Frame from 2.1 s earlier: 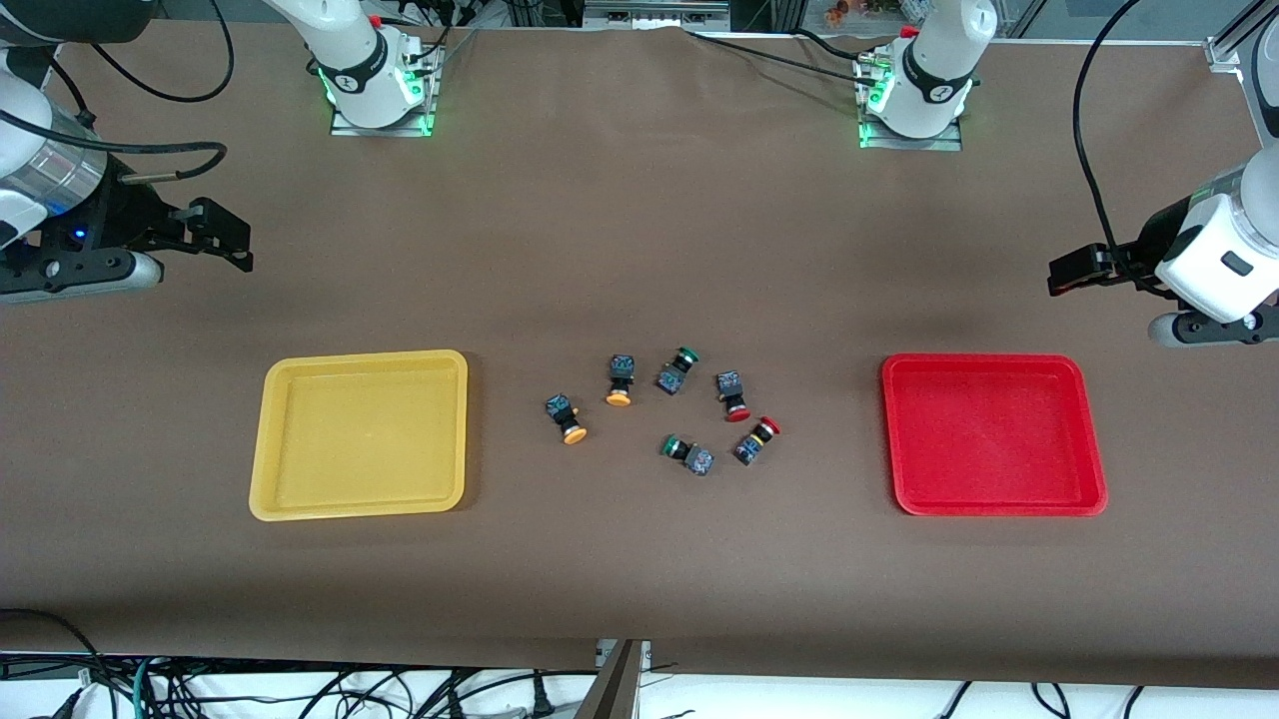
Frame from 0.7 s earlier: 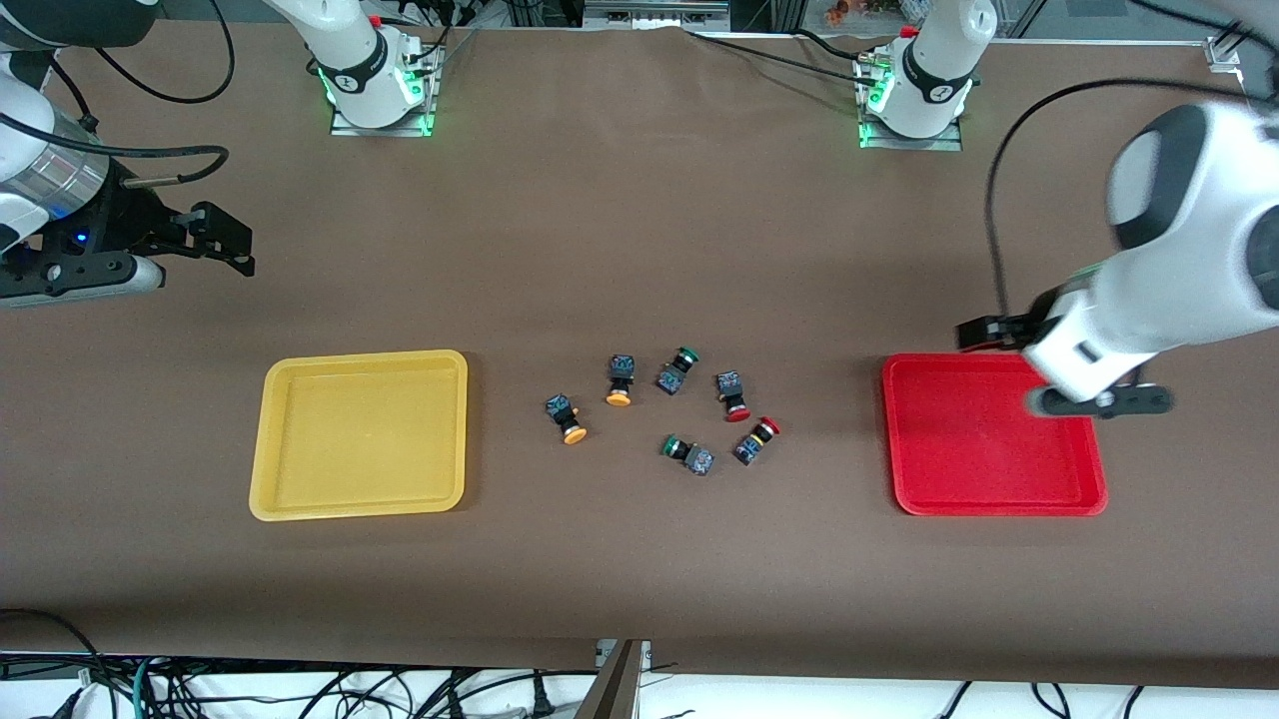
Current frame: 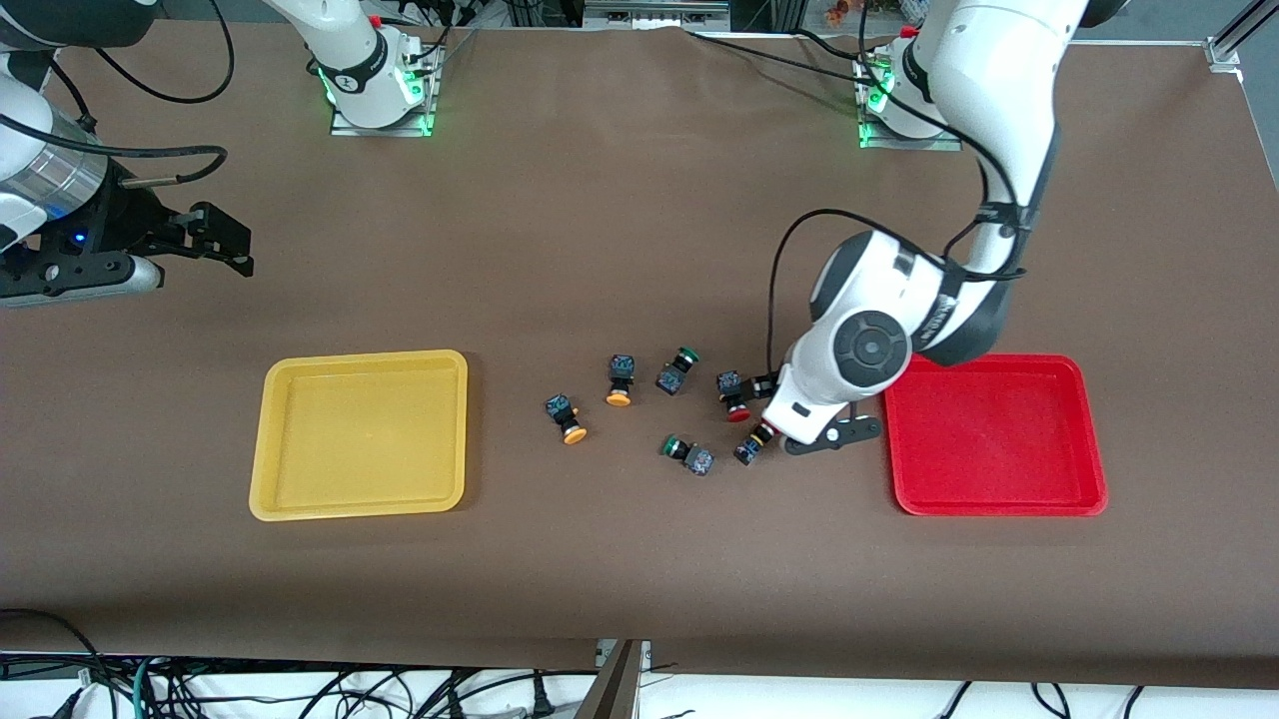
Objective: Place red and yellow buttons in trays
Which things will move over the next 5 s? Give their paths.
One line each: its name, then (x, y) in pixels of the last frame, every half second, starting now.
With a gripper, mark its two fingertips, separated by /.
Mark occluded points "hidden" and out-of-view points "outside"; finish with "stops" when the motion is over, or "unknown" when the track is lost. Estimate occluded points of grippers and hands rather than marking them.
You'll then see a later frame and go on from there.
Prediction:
red push button: (731, 395) hidden hidden hidden hidden hidden hidden (1041, 415) stops
robot's left gripper: (757, 390)/(814, 378) (715, 390)/(767, 375) (706, 397)/(758, 386) (708, 397)/(747, 388) (717, 399)/(739, 394) (788, 404)/(813, 401) (971, 427)/(997, 431) (1029, 415)/(1052, 420) (1026, 409)/(1048, 414) (1021, 417)/(1065, 426) (908, 436)/(962, 457)
robot's right gripper: (166, 281)/(247, 271) (165, 281)/(246, 271) (165, 281)/(246, 271) (165, 281)/(246, 271) (165, 281)/(246, 271) (165, 282)/(247, 272) (166, 283)/(248, 273) (167, 284)/(248, 273) (218, 333)/(292, 323) (347, 398)/(409, 382) (467, 400)/(525, 385)

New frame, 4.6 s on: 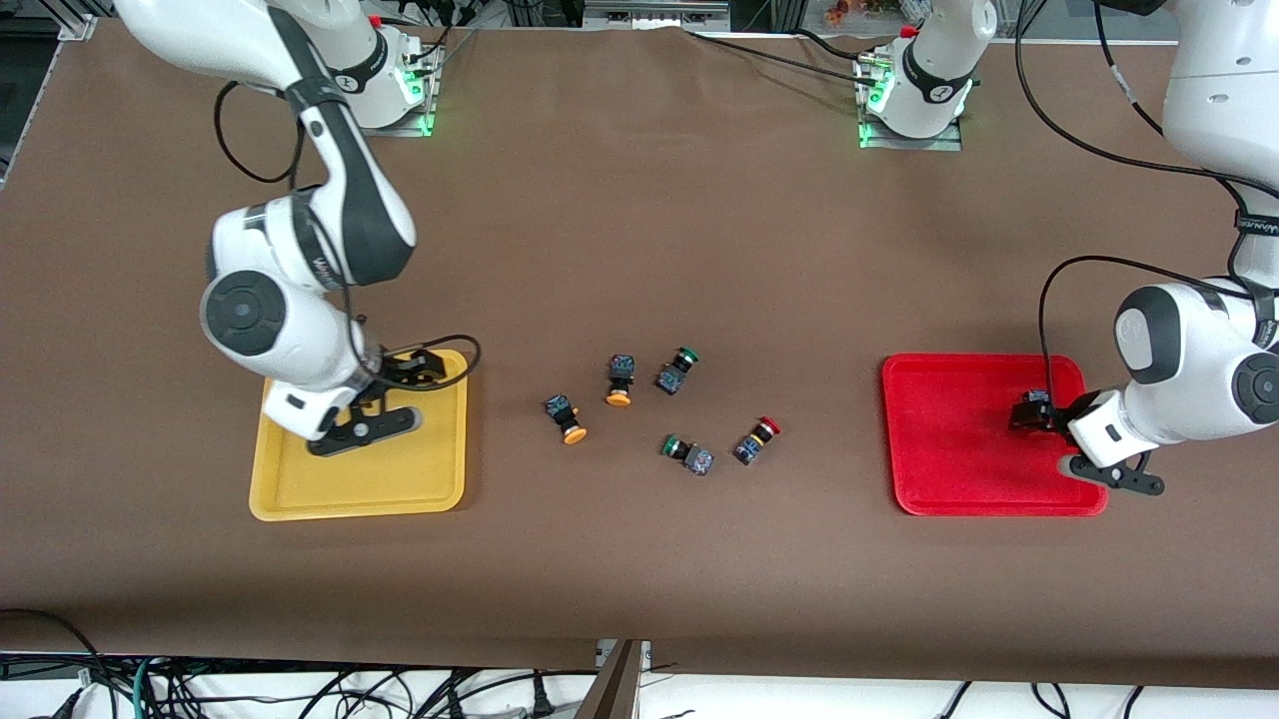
red push button: (755, 441) (755, 441) (755, 441) hidden hidden hidden (887, 451) (918, 433) (952, 406) (939, 403) (937, 403)
yellow push button: (566, 417) (566, 417) (566, 417) (566, 417) (459, 430) (396, 440) stops
yellow push button: (620, 379) (620, 379) (620, 379) (620, 379) (620, 379) (620, 379) (620, 379) (620, 379) (620, 379) (614, 378) (536, 391)
robot's left gripper: (1011, 426)/(1064, 440) (862, 434)/(915, 456) (763, 437)/(812, 462) (728, 426)/(776, 453) (732, 424)/(777, 451) (743, 438)/(762, 449) (832, 475)/(850, 483) (933, 432)/(953, 435) (940, 402)/(958, 402) (927, 406)/(950, 404) (950, 424)/(1006, 420)
robot's right gripper: (371, 400)/(432, 383) (504, 405)/(559, 390) (540, 427)/(590, 411) (552, 434)/(580, 425) (460, 446)/(480, 440) (380, 452)/(402, 447) (414, 443)/(469, 439) (555, 382)/(607, 390) (582, 380)/(630, 391) (593, 384)/(622, 391) (576, 398)/(593, 401)

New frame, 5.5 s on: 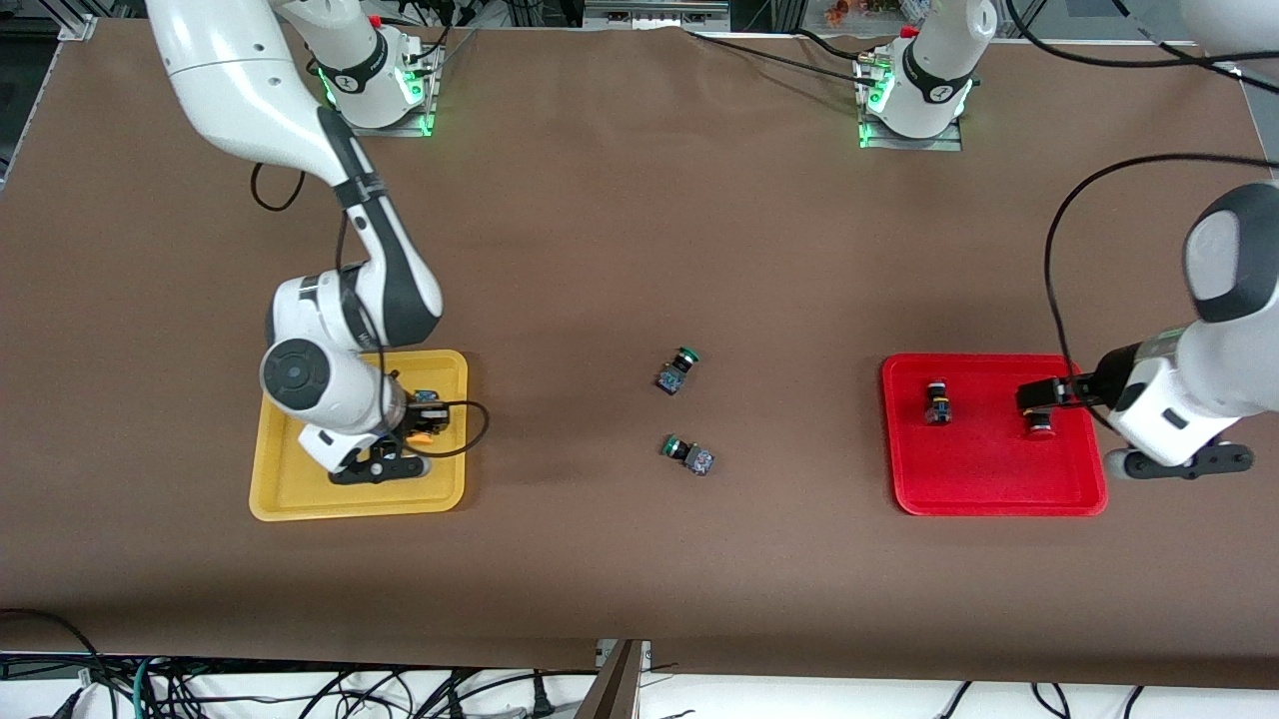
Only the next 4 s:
robot's left gripper: (1019, 400)/(1087, 395) (1076, 302)/(1158, 297) (1040, 259)/(1117, 254) (1042, 264)/(1118, 259) (1042, 272)/(1119, 267) stops
robot's right gripper: (416, 430)/(435, 428) (421, 422)/(441, 421) (379, 434)/(432, 432) (287, 371)/(353, 368) (183, 281)/(260, 279) (170, 284)/(249, 285) (179, 288)/(258, 291) stops

